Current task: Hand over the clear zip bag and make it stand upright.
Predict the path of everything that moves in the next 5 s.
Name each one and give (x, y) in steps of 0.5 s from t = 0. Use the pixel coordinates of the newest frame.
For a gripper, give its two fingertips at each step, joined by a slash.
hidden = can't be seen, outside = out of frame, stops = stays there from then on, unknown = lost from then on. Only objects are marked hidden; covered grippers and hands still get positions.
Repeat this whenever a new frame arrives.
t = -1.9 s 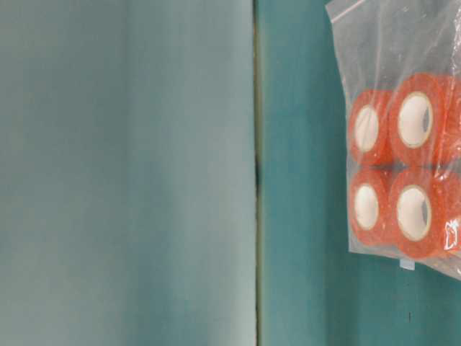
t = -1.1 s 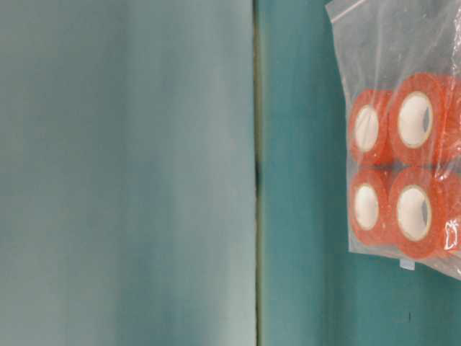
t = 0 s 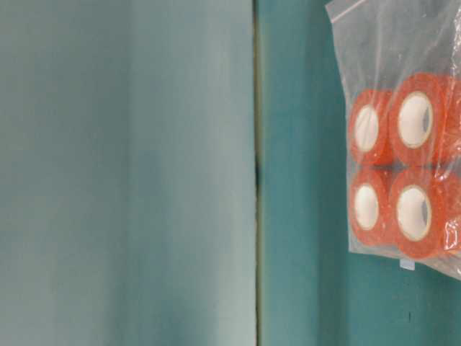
clear zip bag with orange tape rolls: (403, 126) (403, 126) (403, 126) (400, 124) (396, 121) (380, 114) (348, 103) (278, 102) (252, 112) (226, 122) (250, 142)
left gripper: outside outside (365, 42)/(371, 32) (362, 34)/(366, 27) (358, 27)/(361, 22) (332, 26)/(333, 23) (262, 38)/(262, 35) (176, 79)/(176, 75) (153, 102)/(152, 99) (130, 125)/(128, 123) (141, 133)/(138, 134)

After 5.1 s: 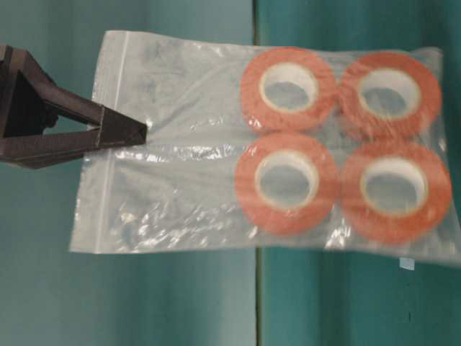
clear zip bag with orange tape rolls: (259, 148) (249, 141) (249, 140) (249, 140) (250, 144) (256, 149) (262, 149) (263, 150) stops
left gripper: (145, 134)/(143, 136) (149, 131)/(146, 133) (154, 133)/(151, 134) (159, 134)/(156, 136) (162, 138)/(159, 140) (168, 143)/(165, 145) (178, 145)/(174, 147) (180, 147)/(176, 148) (181, 147)/(177, 148) (182, 149)/(178, 150) (183, 151)/(179, 153)
right gripper: outside outside outside outside outside outside outside (286, 306)/(276, 292) (332, 234)/(314, 236) (359, 193)/(336, 202) (368, 159)/(343, 174)

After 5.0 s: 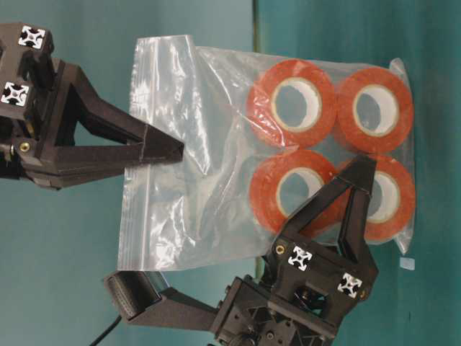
left gripper: (183, 151)/(179, 153) (185, 149)/(181, 151) (187, 148)/(184, 149) (191, 145)/(187, 146) (204, 126)/(187, 156) (148, 94)/(139, 123) (93, 62)/(92, 89) (87, 24)/(84, 27) outside outside outside
right gripper: (368, 158)/(344, 173) (368, 159)/(348, 172) (373, 159)/(357, 167) (375, 159)/(360, 165) stops

